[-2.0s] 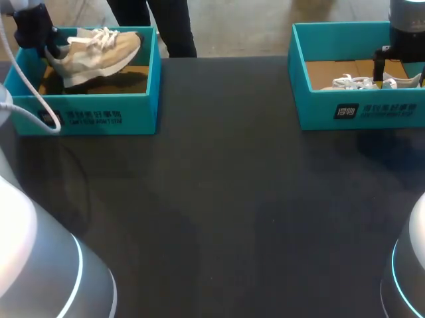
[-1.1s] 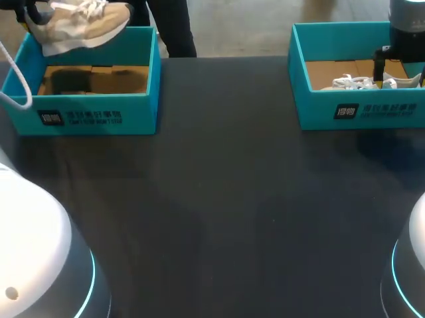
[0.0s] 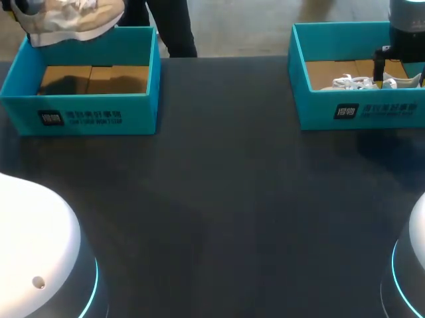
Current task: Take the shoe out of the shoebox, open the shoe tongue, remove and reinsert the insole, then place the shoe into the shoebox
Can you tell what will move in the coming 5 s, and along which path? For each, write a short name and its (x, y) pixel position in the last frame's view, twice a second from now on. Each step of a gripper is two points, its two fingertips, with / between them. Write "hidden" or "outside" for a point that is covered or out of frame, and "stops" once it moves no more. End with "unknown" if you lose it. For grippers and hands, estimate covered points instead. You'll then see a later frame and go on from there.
beige and white sneaker: (70, 19) (82, 28) (95, 36) (104, 52) (130, 85) (157, 117) (179, 141) (199, 163) (219, 185) (227, 195) (230, 202)
robot's left gripper: (21, 18)/(17, 17) (32, 23)/(27, 22) (40, 34)/(35, 33) (46, 50)/(41, 49) (61, 77)/(55, 76) (88, 113)/(82, 112) (119, 147)/(113, 146) (136, 164)/(130, 163) (151, 178)/(146, 177) (165, 190)/(159, 189) (166, 194)/(161, 194)

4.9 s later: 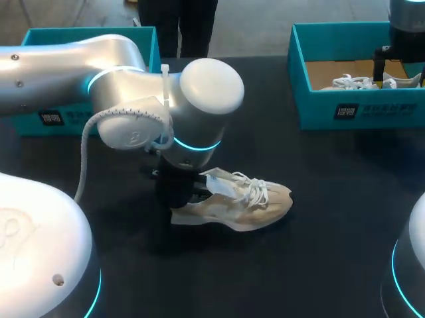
robot's left gripper: (166, 194)/(161, 194) (174, 196)/(156, 193) (188, 185)/(151, 181) (178, 172)/(139, 175) (149, 159)/(112, 173) (117, 162)/(83, 182) (109, 160)/(76, 183) (103, 156)/(71, 182) (79, 138)/(55, 168) (77, 143)/(61, 175) (85, 156)/(75, 189)

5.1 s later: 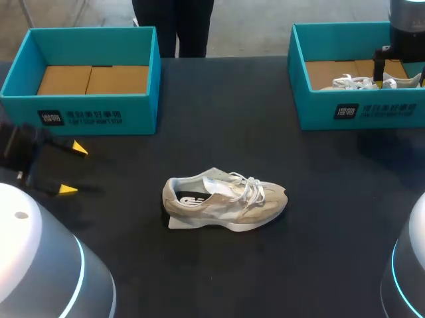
robot's left gripper: (86, 158)/(77, 190) (90, 165)/(82, 197) (90, 165)/(82, 197) (102, 169)/(94, 200) (119, 178)/(114, 208) (119, 179)/(116, 210) (126, 184)/(122, 214) (134, 188)/(131, 218) (151, 188)/(150, 217) (164, 193)/(164, 220) (176, 191)/(176, 219)

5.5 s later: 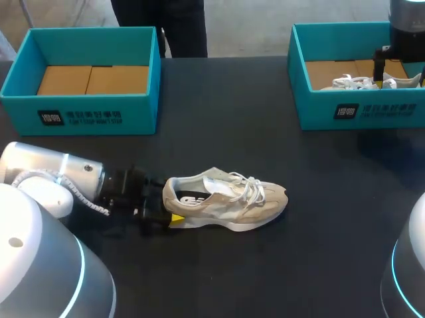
robot's right gripper: (382, 87)/(419, 85) (382, 87)/(419, 85) (382, 87)/(419, 85) (382, 87)/(419, 85) (375, 86)/(412, 85) (356, 95)/(392, 97) (324, 104)/(362, 106) (282, 125)/(319, 127) (269, 130)/(306, 132) (251, 137)/(288, 137) (222, 148)/(260, 146)

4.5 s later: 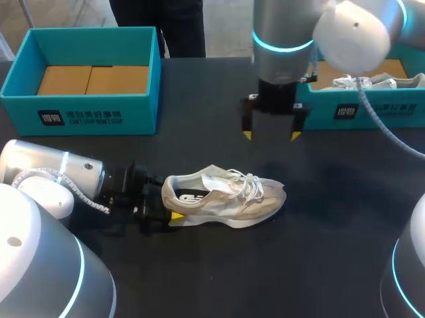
robot's right gripper: (251, 137)/(288, 137) (222, 148)/(260, 146) (198, 164)/(236, 157) (194, 176)/(222, 167) (195, 179)/(212, 173) (193, 186)/(215, 177) (192, 191)/(220, 180) (200, 193)/(224, 183) (212, 189)/(225, 183) (224, 186)/(225, 186) (243, 185)/(244, 185)

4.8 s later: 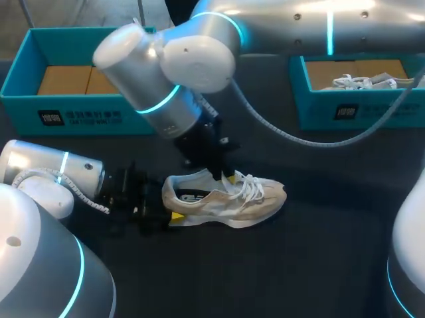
robot's right gripper: (234, 184)/(234, 184) (255, 186)/(256, 186) (271, 193)/(272, 193) (271, 199)/(282, 200) (260, 190)/(295, 192) (254, 166)/(291, 165) (240, 142)/(274, 133) (232, 130)/(240, 124) (217, 142)/(217, 142) (211, 165)/(211, 165) (211, 179)/(211, 179)

